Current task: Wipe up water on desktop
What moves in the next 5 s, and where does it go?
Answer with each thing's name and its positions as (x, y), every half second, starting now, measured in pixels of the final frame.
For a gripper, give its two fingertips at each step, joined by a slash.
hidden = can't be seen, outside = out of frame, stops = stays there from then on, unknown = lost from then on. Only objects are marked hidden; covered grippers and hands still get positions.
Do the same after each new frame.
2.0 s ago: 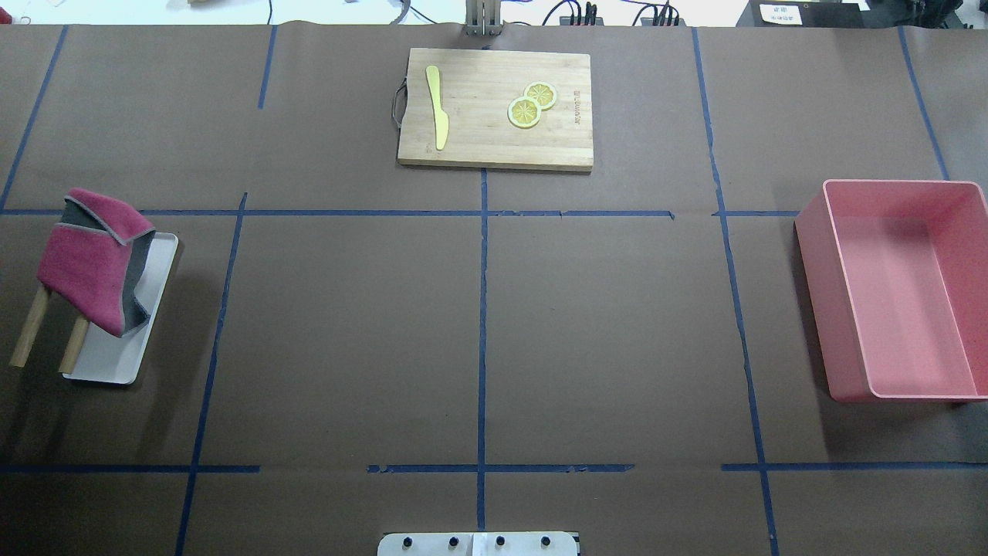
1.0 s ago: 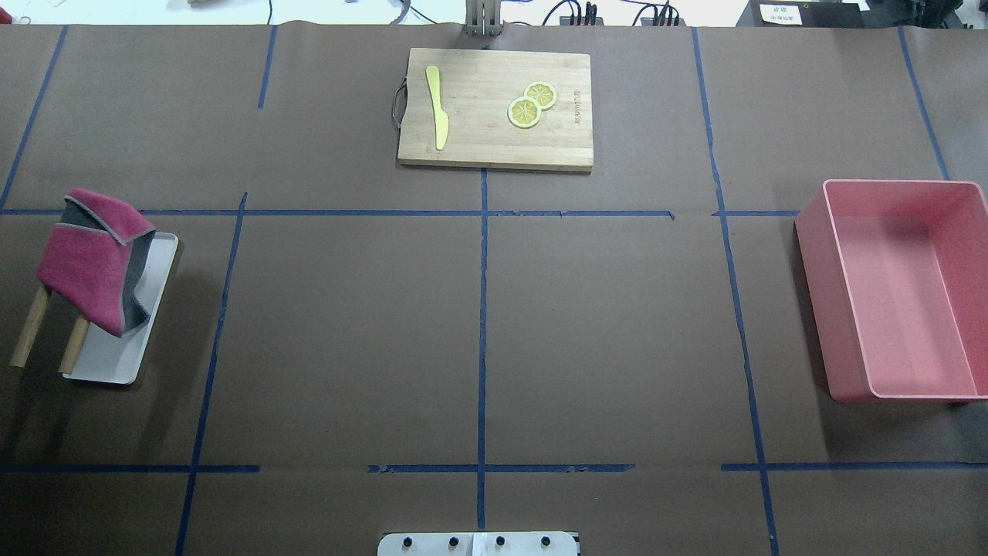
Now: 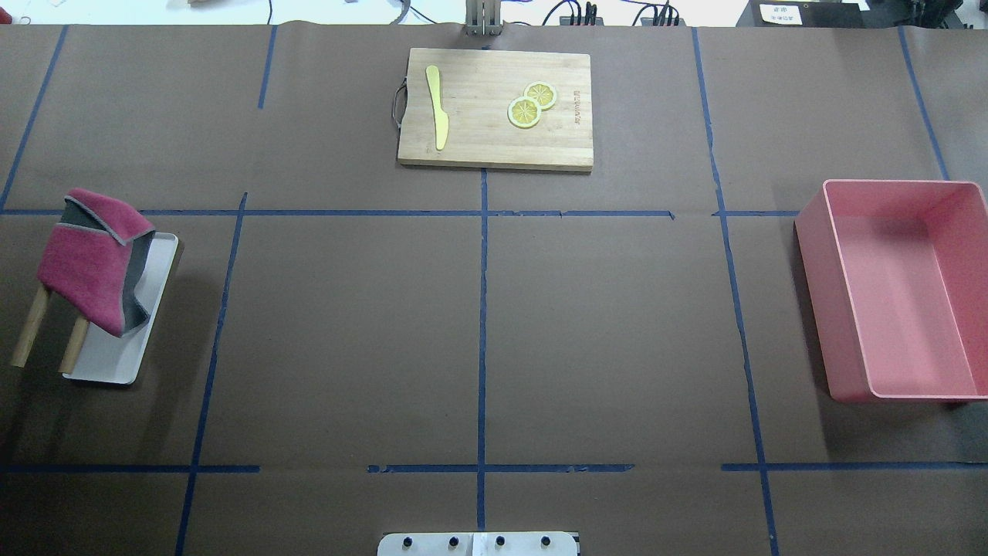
robot's left gripper: outside outside outside outside outside/(37, 214) (24, 227)/(69, 218) (28, 229)/(69, 220) (33, 229)/(69, 222) (38, 230)/(71, 223) (42, 230)/(71, 224) (48, 229)/(69, 225)

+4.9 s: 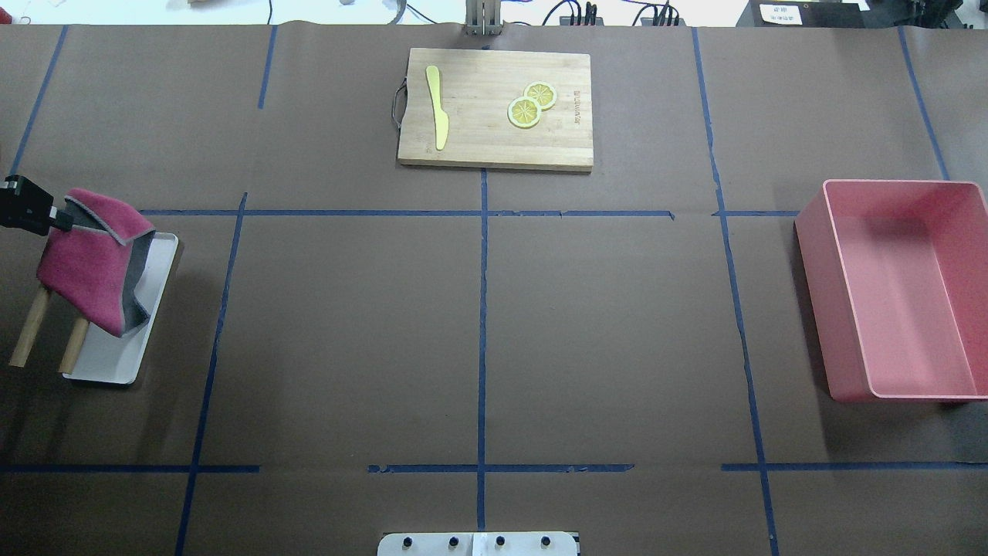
pink and grey cloth: (97, 259) (96, 259) (95, 257) (81, 247) (67, 235) (94, 158) (191, 103) (286, 126) (374, 149) (430, 175) (467, 215)
robot's left gripper: (46, 229)/(70, 225) (56, 228)/(66, 226) (58, 228)/(62, 228) (54, 230)/(56, 229) (12, 199)/(13, 198) (56, 107)/(57, 106) (159, 67)/(161, 66) (276, 88)/(278, 86) (350, 114)/(352, 112) (409, 141)/(411, 139) (452, 187)/(454, 184)
robot's right gripper: outside outside outside outside outside outside (902, 126)/(961, 120) (659, 135)/(724, 130) (501, 216)/(571, 199) (468, 252)/(536, 221) (462, 268)/(529, 236)

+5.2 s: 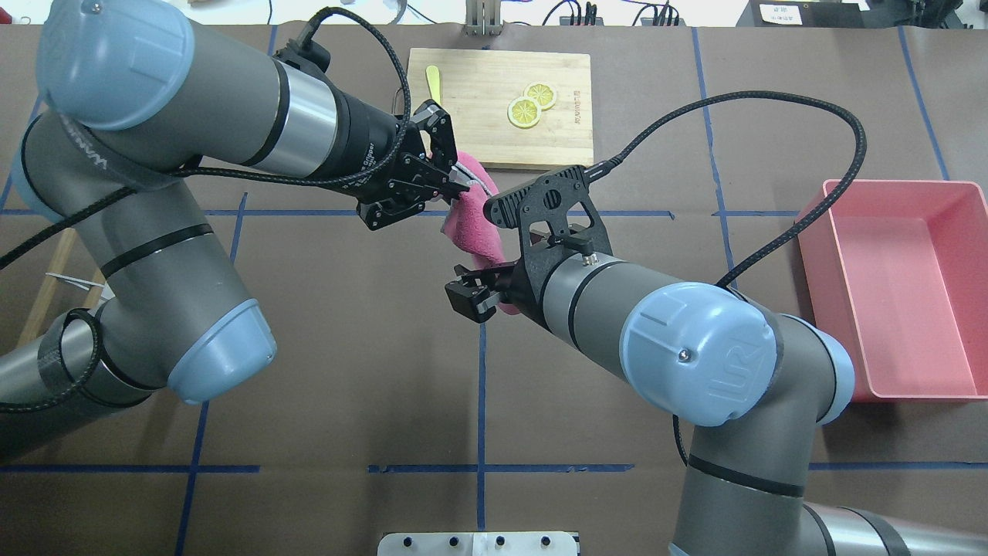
pink and grey cloth: (480, 229) (486, 229) (486, 229) (486, 237) (510, 249) (535, 261) (556, 291) (570, 347) (580, 391) (584, 369) (610, 327)
robot's left gripper: (460, 191)/(462, 189) (468, 191)/(470, 189) (469, 191)/(471, 188) (469, 191)/(471, 189) (454, 206)/(479, 175) (403, 202)/(456, 142) (280, 186)/(347, 149) (162, 188)/(237, 172) (67, 185)/(144, 186) (48, 182)/(125, 184) (44, 182)/(121, 184)
robot's right gripper: (459, 274)/(527, 241) (459, 279)/(523, 248) (474, 267)/(500, 255) (485, 260)/(487, 259) (485, 259)/(487, 258) (504, 257)/(506, 256) (580, 275)/(583, 274) (611, 348)/(613, 347) (581, 382)/(582, 381) (594, 358)/(595, 359) (635, 301)/(637, 301)

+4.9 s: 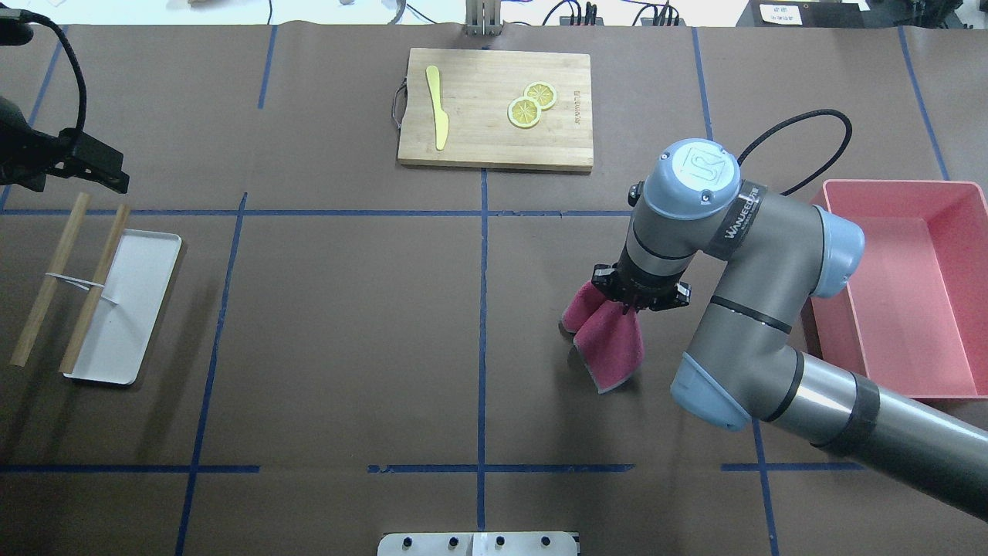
pink and grey cloth: (607, 330) (621, 315) (636, 300) (623, 320) (595, 372) (600, 374) (633, 328) (665, 284) (683, 254) (741, 239) (830, 236)
robot's left gripper: (45, 183)/(122, 185) (41, 180)/(119, 181) (29, 178)/(107, 181) outside/(36, 168) outside outside outside outside outside outside outside
robot's right gripper: (626, 312)/(628, 313) (680, 263)/(682, 263) (683, 275)/(685, 276) (644, 325)/(646, 325) (600, 395)/(602, 395) (599, 396)/(601, 396) (642, 322)/(644, 322) (672, 280)/(674, 280) (687, 233)/(688, 233) (766, 215)/(768, 216) (941, 199)/(943, 199)

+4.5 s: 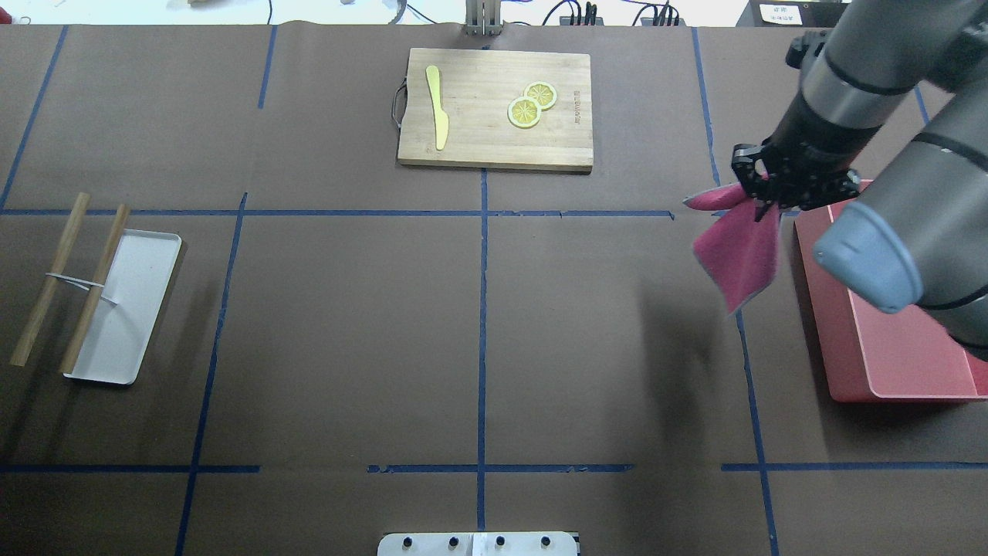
pink and grey cloth: (736, 239) (825, 236) (914, 233) (927, 256) (885, 287) stops
robot's right gripper: (757, 218)/(760, 218) (932, 199)/(934, 199) outside outside outside outside outside outside outside outside outside

